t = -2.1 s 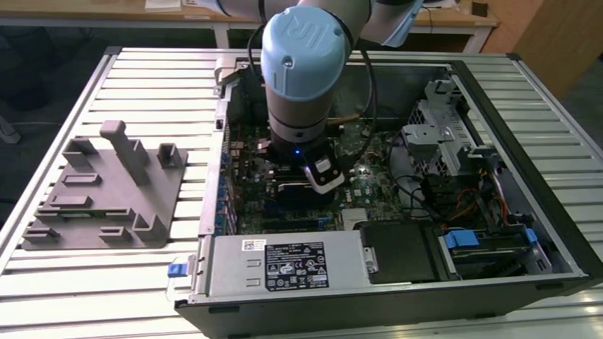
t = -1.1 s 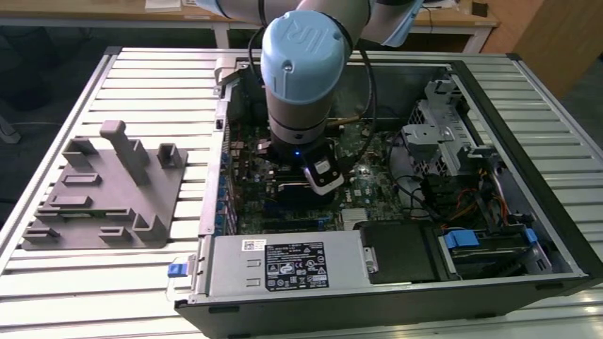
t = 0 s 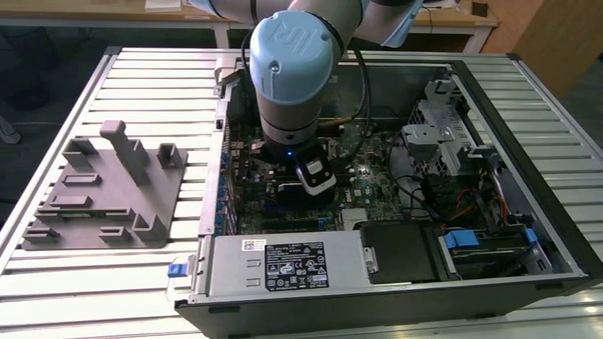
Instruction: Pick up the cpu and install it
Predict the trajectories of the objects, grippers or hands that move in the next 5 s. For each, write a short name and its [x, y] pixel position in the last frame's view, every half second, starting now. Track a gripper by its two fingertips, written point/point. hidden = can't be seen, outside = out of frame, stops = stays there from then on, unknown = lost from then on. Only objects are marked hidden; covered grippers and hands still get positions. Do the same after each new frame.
gripper: [289, 167]/[289, 167] [289, 166]/[289, 166] [289, 165]/[289, 165] [289, 163]/[289, 163] [289, 158]/[289, 158] [290, 155]/[290, 155] [291, 158]/[291, 158] [294, 159]/[294, 159] [295, 158]/[295, 157] [297, 156]/[297, 156] [300, 154]/[300, 154]

